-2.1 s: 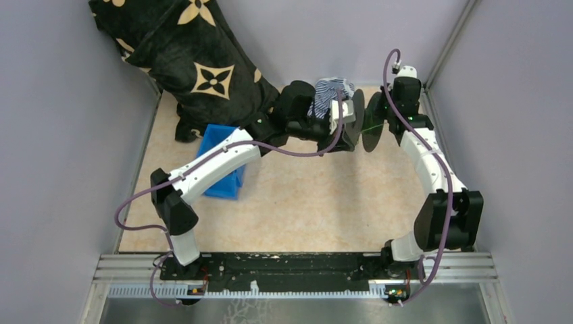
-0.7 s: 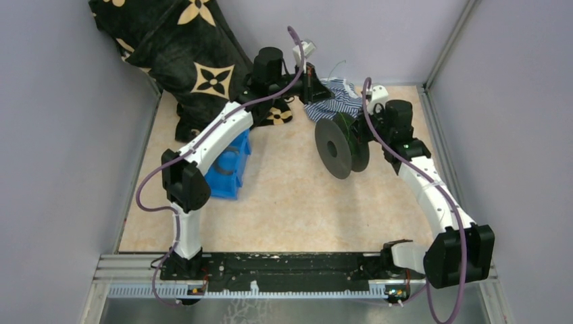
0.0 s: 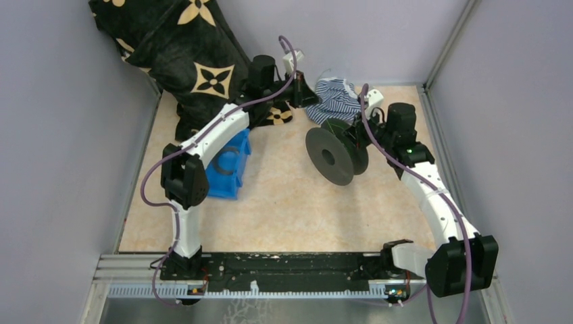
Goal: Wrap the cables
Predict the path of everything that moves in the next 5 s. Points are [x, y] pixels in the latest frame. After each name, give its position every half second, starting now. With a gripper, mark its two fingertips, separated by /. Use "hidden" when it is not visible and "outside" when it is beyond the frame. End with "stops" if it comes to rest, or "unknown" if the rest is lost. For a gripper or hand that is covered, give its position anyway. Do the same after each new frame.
black cable spool: [337, 152] [337, 154] [338, 154] [338, 153] [340, 151] [341, 153] [345, 155] [350, 158] stops
thin green cable: [326, 97] [318, 112] [318, 121] [314, 124] [308, 129] [299, 136] [296, 141] [299, 144] stops
robot's left gripper: [321, 100]/[321, 100] [313, 114]/[313, 114] [311, 119]/[312, 120] [307, 121]/[311, 122] [302, 126]/[308, 129] [297, 128]/[303, 132] [287, 120]/[294, 127] [281, 109]/[288, 121] [288, 129]/[291, 142] [293, 140]/[295, 152] [284, 136]/[290, 149]
robot's right gripper: [343, 131]/[343, 131] [342, 133]/[343, 133] [343, 133]/[344, 133] [344, 132]/[344, 131] [345, 131]/[345, 131] [346, 132]/[346, 131] [347, 130]/[348, 130] [352, 136]/[353, 135] stops

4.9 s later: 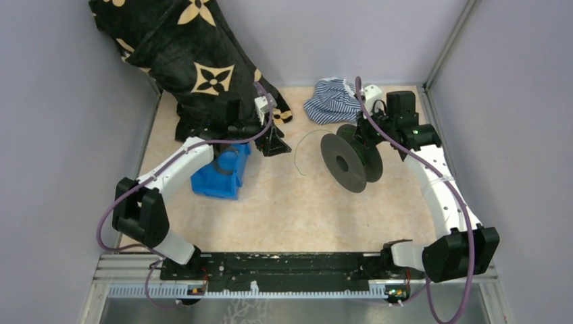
black cable spool: [352, 158] [352, 158] [352, 158] [350, 158] [341, 141] [332, 123] [330, 116] stops
robot's left gripper: [285, 136]/[291, 149] [287, 143]/[290, 156] [301, 156]/[302, 160] [298, 146]/[298, 146] [301, 139]/[301, 139] [307, 140]/[307, 140] [308, 142]/[308, 142] stops
robot's right gripper: [354, 136]/[355, 136] [355, 136]/[355, 136] [355, 136]/[355, 136] [353, 136]/[354, 136] [347, 117]/[347, 117] [343, 100]/[343, 100] [342, 95]/[343, 95] [345, 95]/[346, 95] [347, 95]/[348, 95] stops

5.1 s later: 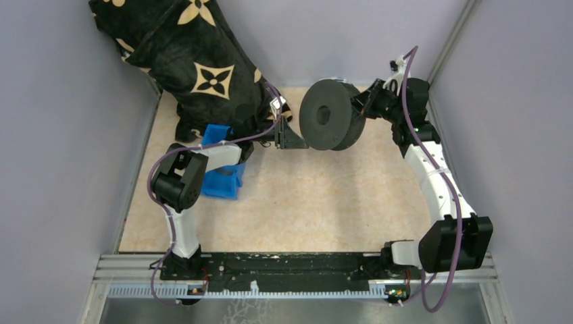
black cable spool: [332, 115] [335, 115] [339, 118] [345, 123] [343, 128] [342, 132] [343, 134] [343, 136] [343, 138] [340, 141] [335, 139]
thin green cable: [310, 143] [306, 103] [303, 90] [302, 100] [302, 107] [302, 115] [303, 119] [304, 122] [303, 124] [300, 124] [297, 128]
robot's left gripper: [309, 146]/[309, 146] [308, 145]/[309, 146] [295, 143]/[296, 147] [283, 128]/[288, 139] [290, 110]/[294, 118] [293, 112]/[296, 118] [291, 100]/[296, 109] [304, 102]/[308, 110] [312, 107]/[312, 108] [308, 104]/[308, 104] [302, 109]/[302, 109]
robot's right gripper: [349, 99]/[350, 99] [351, 99]/[352, 99] [356, 101]/[356, 102] [359, 105]/[359, 105] [357, 109]/[358, 109] [356, 113]/[357, 113] [356, 115]/[356, 115] [355, 116]/[355, 116] [354, 119]/[355, 119] [351, 122]/[351, 122] [346, 119]/[346, 119]

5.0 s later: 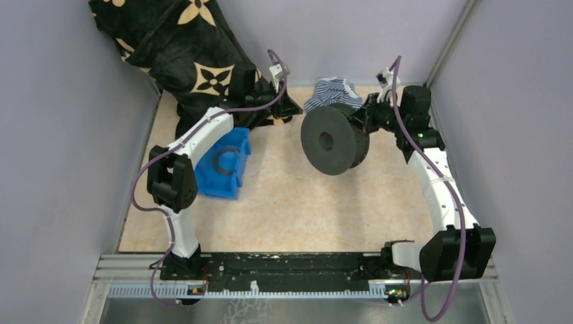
black cable spool: [335, 139] [329, 123] [325, 120] [321, 122] [322, 124] [327, 118] [328, 118] [328, 118] [332, 115] [338, 117] [338, 131]
thin green cable: [296, 128] [297, 138] [298, 142] [298, 146] hidden hidden hidden hidden hidden hidden hidden
robot's left gripper: [302, 111]/[302, 111] [305, 118]/[305, 118] [306, 122]/[306, 122] [309, 127]/[309, 127] [308, 130]/[308, 131] [305, 136]/[306, 138] [306, 139]/[306, 142] [304, 141]/[305, 147] [298, 147]/[300, 156] [285, 141]/[289, 152] [281, 130]/[288, 144]
robot's right gripper: [346, 118]/[346, 117] [342, 102]/[343, 102] [340, 102]/[340, 102] [337, 104]/[337, 104] [336, 106]/[337, 106] [343, 102]/[344, 102] [344, 102]/[344, 102] [345, 102]/[345, 102] [352, 101]/[352, 101] [358, 107]/[359, 107] [357, 129]/[357, 130]

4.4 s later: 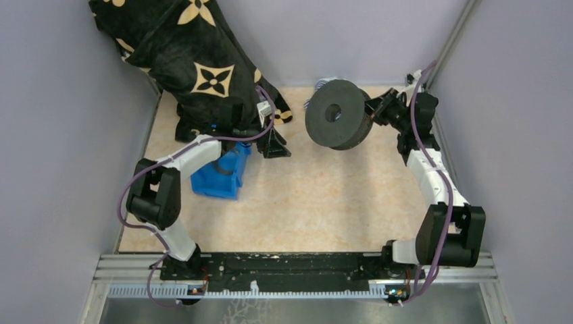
black cable spool: [338, 115] [338, 129] [337, 143] [336, 144] [334, 146] [334, 148] [335, 150] [335, 151] [328, 152] stops
thin green cable: hidden hidden hidden hidden hidden hidden hidden hidden [362, 173] [355, 191] [355, 191]
robot's left gripper: [286, 143]/[291, 154] [281, 130]/[288, 144] [282, 129]/[288, 144] [283, 130]/[289, 144] [283, 130]/[290, 145] [283, 131]/[290, 145] [284, 131]/[290, 145] [287, 126]/[295, 140] [297, 131]/[304, 145] [296, 134]/[303, 149] [291, 127]/[300, 144]
robot's right gripper: [359, 103]/[359, 103] [357, 128]/[357, 128] [356, 136]/[356, 136] [354, 136]/[355, 137] [350, 143]/[352, 146] [349, 147]/[352, 150] [350, 149]/[354, 154] [353, 148]/[358, 152] [359, 149]/[365, 153] [369, 149]/[376, 151] [362, 172]/[372, 170]

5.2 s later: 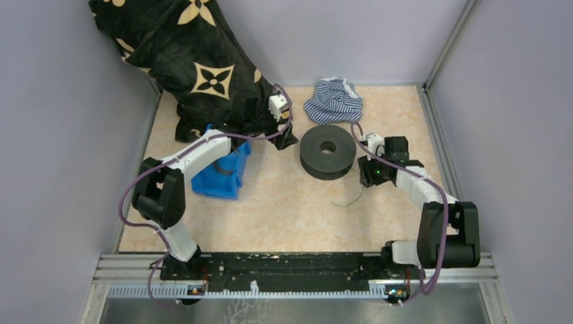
thin green cable: [355, 192] [360, 186] [365, 180] [372, 164] [363, 151] [365, 183] [365, 183] [365, 182] [365, 181] [365, 179] [364, 171]
robot's left gripper: [286, 123]/[298, 140] [281, 123]/[294, 140] [278, 121]/[291, 137] [275, 122]/[288, 138] [274, 124]/[287, 141] [275, 126]/[288, 144] [293, 136]/[300, 156] [343, 170]/[341, 190] [355, 196]/[351, 213] [356, 199]/[354, 210] [361, 196]/[361, 196]
robot's right gripper: [361, 181]/[371, 177] [360, 182]/[368, 178] [368, 173]/[372, 171] [369, 154]/[371, 153] [366, 140]/[369, 139] [385, 143]/[394, 141] [373, 173]/[387, 169] [390, 163]/[404, 165] [392, 162]/[406, 165] stops

